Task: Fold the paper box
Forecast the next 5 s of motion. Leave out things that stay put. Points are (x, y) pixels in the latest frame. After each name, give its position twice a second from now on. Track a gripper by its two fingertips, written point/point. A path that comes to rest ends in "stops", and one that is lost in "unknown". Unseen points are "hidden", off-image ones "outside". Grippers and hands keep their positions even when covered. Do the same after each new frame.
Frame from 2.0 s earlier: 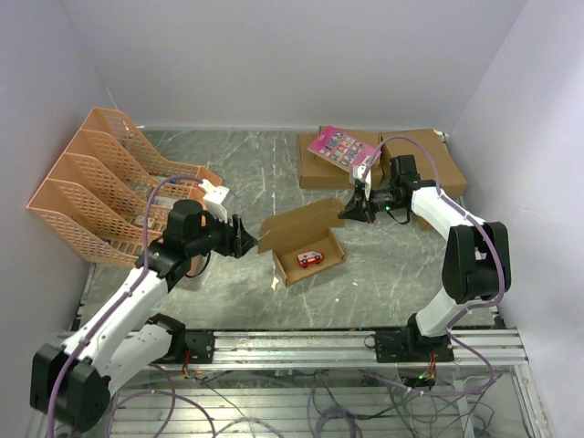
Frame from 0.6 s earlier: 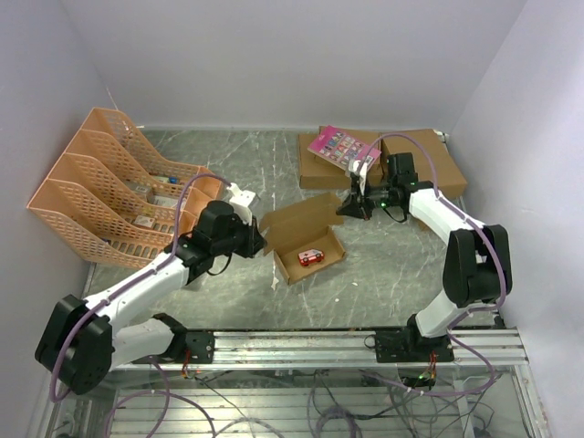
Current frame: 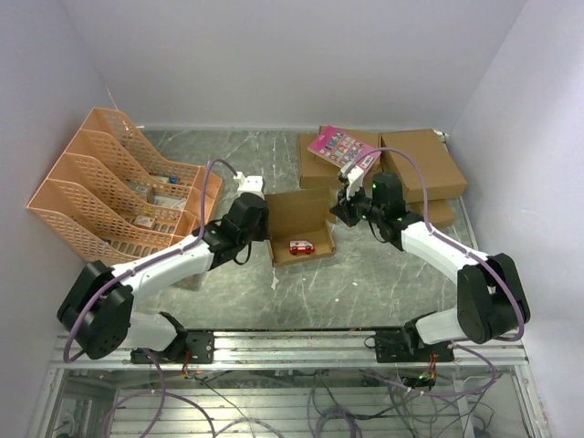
brown cardboard box with hinged lid: (300, 227) (306, 221) (305, 225) (304, 229) (304, 233) (304, 238) (306, 243) (305, 246) stops
robot's left gripper: (268, 223)/(268, 223) (275, 218)/(275, 218) (275, 217)/(275, 217) (274, 225)/(274, 225) (275, 233)/(275, 233) (274, 240)/(274, 240) (276, 244)/(276, 244) stops
robot's right gripper: (330, 210)/(331, 209) (331, 203)/(332, 203) (330, 206)/(331, 206) (329, 213)/(330, 213) (331, 222)/(333, 222) (331, 227)/(332, 227) (331, 242)/(335, 240) (333, 239)/(345, 232) (341, 243)/(349, 225) (333, 261)/(329, 228) (320, 240)/(320, 238)

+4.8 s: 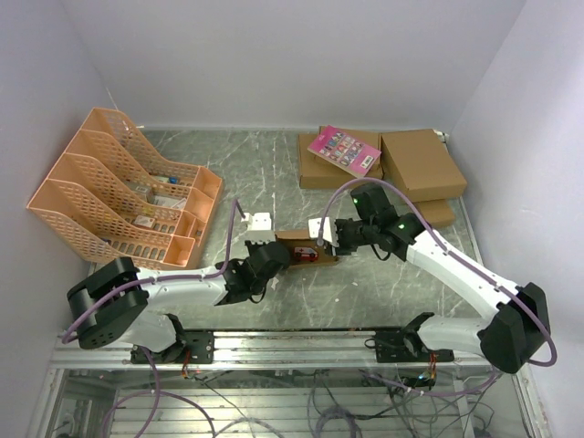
robot's left gripper: (276, 246)/(276, 246) (277, 247)/(277, 247) (274, 255)/(285, 255) (269, 250)/(282, 255) (280, 248)/(285, 249) (284, 260)/(287, 260) (281, 254)/(287, 255) (258, 259)/(277, 258) (267, 262)/(284, 257) (273, 257)/(289, 251) (280, 261)/(292, 255)
robot's right gripper: (322, 248)/(320, 236) (320, 238)/(320, 236) (320, 240)/(320, 238) (323, 257)/(323, 255) (326, 267)/(325, 263) (331, 286)/(326, 272) (336, 239)/(341, 229) (339, 240)/(343, 240) stops

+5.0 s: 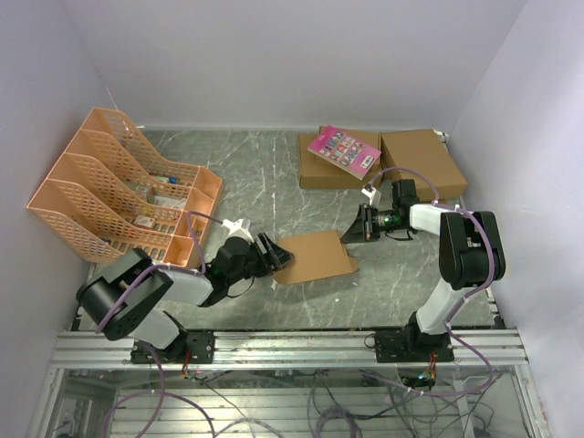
brown cardboard box with hinged lid: (315, 256) (315, 256) (315, 256) (317, 254) (317, 253) (319, 249) (321, 244) (322, 241) (315, 238) stops
robot's left gripper: (280, 260)/(293, 254) (279, 250)/(291, 243) (271, 259)/(286, 250) (278, 259)/(292, 250) (282, 257)/(295, 248) (287, 255)/(296, 249) (289, 250)/(296, 244) (292, 245)/(299, 236) (292, 247)/(297, 234) (292, 247)/(297, 233) (291, 247)/(296, 229)
robot's right gripper: (342, 240)/(344, 241) (343, 240)/(345, 240) (344, 240)/(346, 241) (345, 240)/(347, 241) (345, 240)/(347, 241) (345, 240)/(348, 241) (351, 230)/(361, 226) (344, 247)/(347, 211) (325, 269)/(320, 234) (324, 256)/(323, 231) (323, 248)/(323, 232)

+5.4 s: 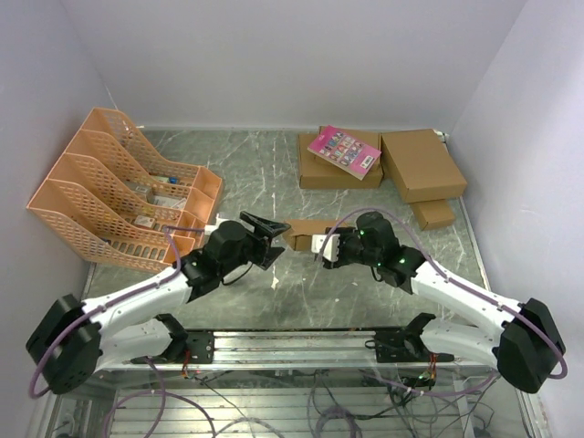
brown cardboard box with hinged lid: (318, 235) (325, 234) (328, 241) (327, 254) (327, 254) (327, 254) (328, 255) (319, 259) stops
robot's left gripper: (282, 246)/(287, 224) (256, 247)/(268, 233) (257, 251)/(271, 244) (266, 260)/(282, 253) (276, 255)/(294, 250) (276, 256)/(290, 253) (286, 260)/(293, 259) (294, 248)/(301, 248) (277, 237)/(287, 236) (269, 249)/(278, 249) (287, 260)/(292, 261)
robot's right gripper: (325, 248)/(326, 233) (327, 228)/(332, 215) (327, 249)/(330, 251) (324, 250)/(330, 257) (326, 246)/(338, 250) (340, 237)/(359, 230) (349, 237)/(350, 236) (331, 261)/(331, 261) (338, 250)/(339, 249) (334, 280)/(334, 279) (319, 287)/(318, 286)

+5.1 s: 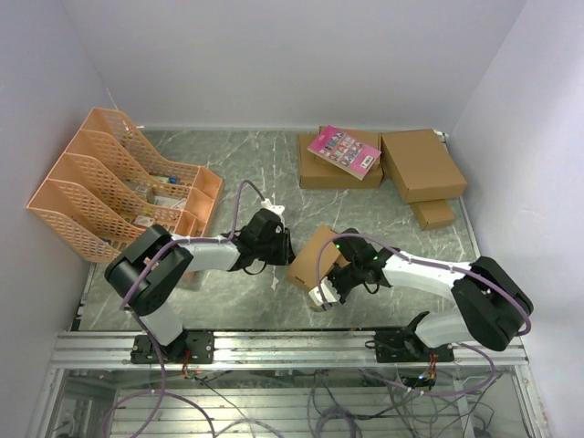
brown cardboard box with hinged lid: (319, 263) (326, 264) (328, 265) (327, 263) (327, 261) (327, 260) (327, 260) (327, 260) (327, 260) (309, 254) (288, 246)
robot's left gripper: (291, 260)/(296, 261) (294, 261)/(301, 262) (286, 250)/(294, 250) (304, 245)/(311, 246) (273, 242)/(284, 242) (267, 243)/(281, 243) (314, 252)/(320, 253) (316, 265)/(322, 266) (305, 247)/(317, 251) (278, 253)/(293, 256) (263, 251)/(279, 252)
robot's right gripper: (318, 289)/(318, 288) (329, 286)/(328, 285) (355, 261)/(355, 260) (346, 251)/(346, 250) (353, 241)/(353, 238) (347, 249)/(347, 247) (335, 239)/(336, 237) (334, 242)/(335, 240) (346, 240)/(346, 239) (328, 263)/(328, 262) (309, 254)/(308, 248)

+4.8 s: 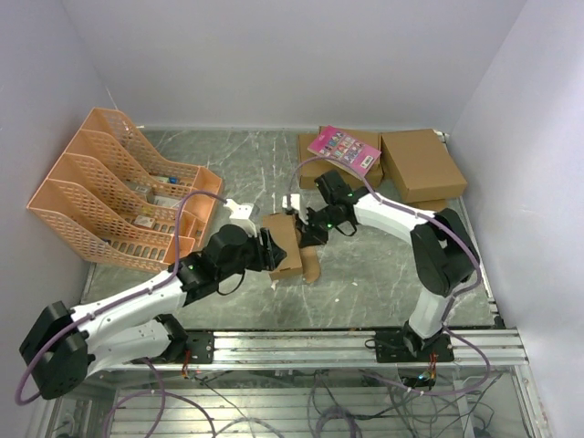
robot's left gripper: (269, 249)/(285, 251) (269, 251)/(284, 253) (284, 235)/(288, 236) (285, 235)/(290, 236) (285, 236)/(289, 237) (283, 238)/(288, 239) (284, 238)/(288, 240) (283, 238)/(287, 239) (283, 237)/(287, 238) (284, 238)/(288, 239) (275, 230)/(286, 232)
robot's right gripper: (300, 247)/(300, 245) (328, 287)/(319, 265) (328, 270)/(323, 252) (322, 279)/(314, 266) (310, 271)/(307, 267) (310, 269)/(309, 267) (309, 268)/(309, 267) (307, 268)/(307, 267) (307, 269)/(307, 268) (304, 272)/(303, 271) (302, 270)/(302, 269)

